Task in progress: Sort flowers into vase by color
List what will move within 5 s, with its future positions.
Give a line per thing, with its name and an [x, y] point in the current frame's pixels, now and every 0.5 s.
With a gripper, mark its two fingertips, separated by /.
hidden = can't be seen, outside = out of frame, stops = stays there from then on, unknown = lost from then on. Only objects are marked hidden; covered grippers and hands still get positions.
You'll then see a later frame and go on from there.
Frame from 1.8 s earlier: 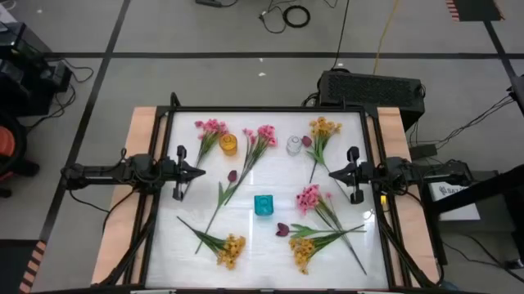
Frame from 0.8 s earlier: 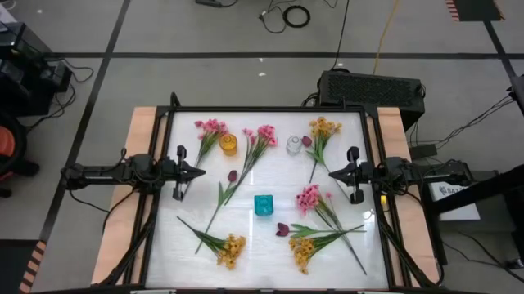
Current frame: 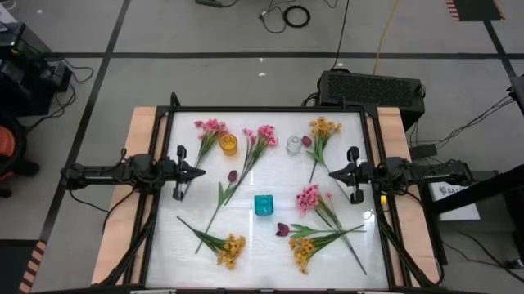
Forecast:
robot's left gripper: [206, 173]/[206, 174] [206, 173]/[206, 174] [206, 173]/[206, 174] [206, 173]/[206, 174] [206, 173]/[206, 174] [205, 171]/[205, 171] [190, 148]/[190, 148] [210, 153]/[210, 153] [225, 160]/[225, 161] stops
robot's right gripper: [329, 175]/[329, 175] [329, 175]/[329, 175] [329, 175]/[329, 175] [329, 175]/[329, 175] [329, 175]/[329, 175] [329, 175]/[329, 175] [329, 175]/[329, 175] [329, 175]/[329, 175] [329, 173]/[329, 173] [347, 146]/[347, 146] [329, 142]/[329, 142]

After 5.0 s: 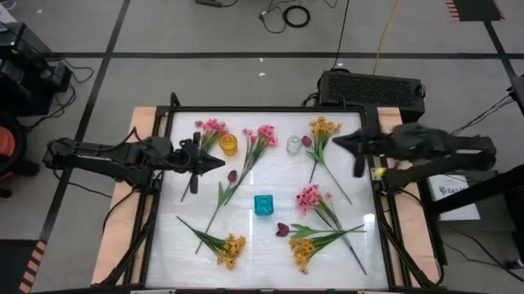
pink flower bunch: [206, 145] [206, 145] [206, 145] [206, 145] [206, 145] [206, 145] [206, 145] [206, 145] [204, 141] [204, 119] [213, 112]
robot's left gripper: [225, 163]/[225, 163] [215, 172]/[215, 172] [215, 171]/[215, 171] [201, 152]/[208, 157] [194, 148]/[204, 155] [199, 151]/[208, 159] [196, 152]/[206, 158] [199, 155]/[206, 159] [200, 152]/[201, 152] [193, 127]/[194, 128] [210, 132]/[210, 133]
robot's right gripper: [329, 142]/[329, 142] [308, 163]/[308, 163] [307, 163]/[307, 163] [307, 162]/[307, 162] [307, 162]/[307, 162] [307, 163]/[307, 163] [307, 163]/[307, 163] [307, 163]/[307, 163] [307, 163]/[307, 163] [305, 161]/[305, 161] [293, 159]/[293, 159]

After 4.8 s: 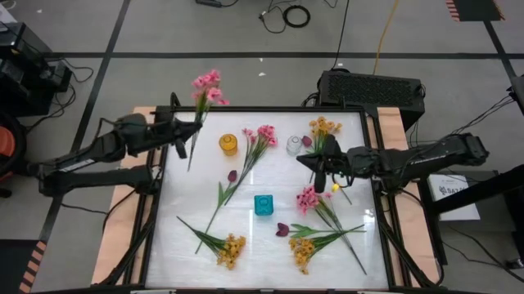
pink flower bunch: [205, 103] [223, 124] [238, 138] [250, 142] [256, 143] [257, 143] [256, 143] [269, 135] [291, 119] [308, 105] [308, 96]
robot's left gripper: [203, 125]/[204, 125] [223, 151]/[223, 152] [246, 155]/[246, 156] [257, 158]/[257, 159] [257, 159]/[257, 160] [257, 159]/[257, 160] [257, 159]/[257, 161] [248, 153]/[248, 169] [236, 153]/[236, 170] stops
robot's right gripper: [296, 158]/[296, 158] [292, 157]/[292, 157] [284, 158]/[284, 158] [266, 155]/[267, 148] [252, 159]/[255, 145] [249, 158]/[251, 147] [249, 154]/[249, 154] [272, 140]/[273, 140] [301, 134]/[301, 134] [299, 109]/[299, 108] [301, 100]/[301, 100]

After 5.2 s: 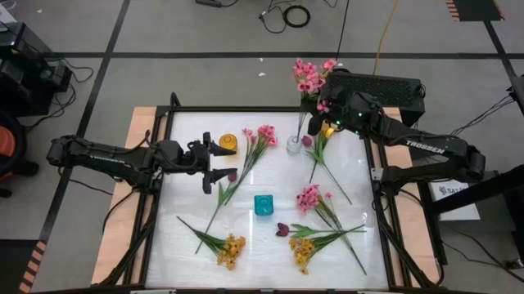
pink flower bunch: [309, 92] [309, 89] [304, 90] [300, 93] [301, 101] [303, 99] [301, 98] [306, 96] stops
robot's left gripper: [236, 153]/[237, 169] [236, 153]/[237, 169] [236, 153]/[237, 169] [236, 153]/[237, 169] [236, 153]/[237, 170] [236, 155]/[237, 171] [236, 155]/[237, 171] [240, 165]/[241, 180] [242, 165]/[248, 177] [240, 163]/[248, 174] [243, 167]/[247, 173]
robot's right gripper: [302, 100]/[302, 99] [300, 98]/[300, 97] [297, 98]/[297, 98] [294, 102]/[296, 100] [293, 110]/[301, 104] [305, 117]/[318, 107] [320, 122]/[332, 112] [312, 150]/[320, 134] [311, 158]/[318, 140] stops

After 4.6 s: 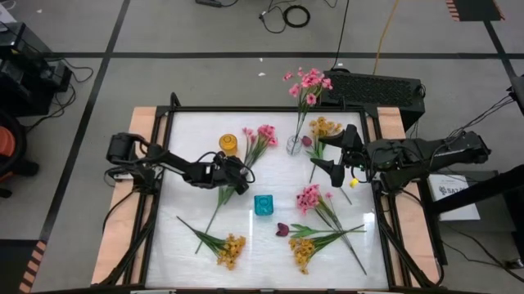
pink flower bunch: [254, 152] [254, 151] [258, 146] [261, 131] [267, 133] [273, 134] [275, 136] [278, 139] [277, 140] [271, 143] [265, 146]
dark purple tulip: [220, 202] [219, 203] [219, 196] [219, 185] [220, 185] [221, 186] [222, 185] [224, 185] [220, 185] [222, 189] [224, 193]
robot's left gripper: [240, 163]/[247, 173] [244, 168]/[247, 172] [249, 162]/[249, 162] [245, 152]/[245, 152] [241, 149]/[241, 149] [244, 164]/[244, 164] [244, 165]/[244, 165] [248, 166]/[248, 166] [246, 161]/[248, 169] [244, 156]/[248, 170] [246, 152]/[249, 166]
robot's right gripper: [311, 159]/[318, 141] [311, 159]/[318, 141] [311, 159]/[318, 141] [306, 163]/[313, 143] [286, 166]/[293, 145] [260, 166]/[267, 145] [253, 166]/[256, 148] [254, 163]/[256, 149] [255, 156]/[255, 155] [254, 157]/[254, 157] [255, 165]/[255, 164]

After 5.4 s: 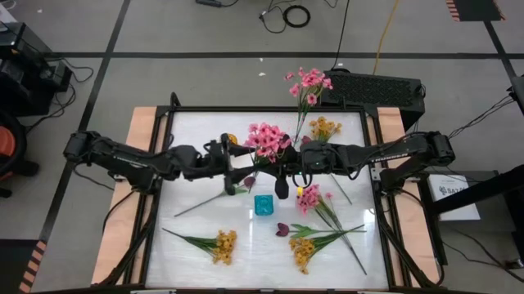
pink flower bunch: [265, 148] [264, 147] [263, 145] [251, 122] [259, 111] [270, 103] [271, 100] [271, 101] [272, 101] [274, 109] [275, 115]
robot's left gripper: [257, 149]/[260, 166] [263, 152]/[265, 165] [264, 155]/[264, 156] [255, 130]/[255, 131] [267, 114]/[267, 115] [277, 109]/[278, 109] [279, 108]/[280, 109] [279, 108]/[280, 109] [279, 107]/[280, 110] [281, 110]/[284, 116] [278, 109]/[286, 122]
robot's right gripper: [255, 166]/[255, 166] [257, 166]/[257, 165] [259, 165]/[259, 161] [297, 160]/[302, 147] [319, 146]/[327, 135] stops

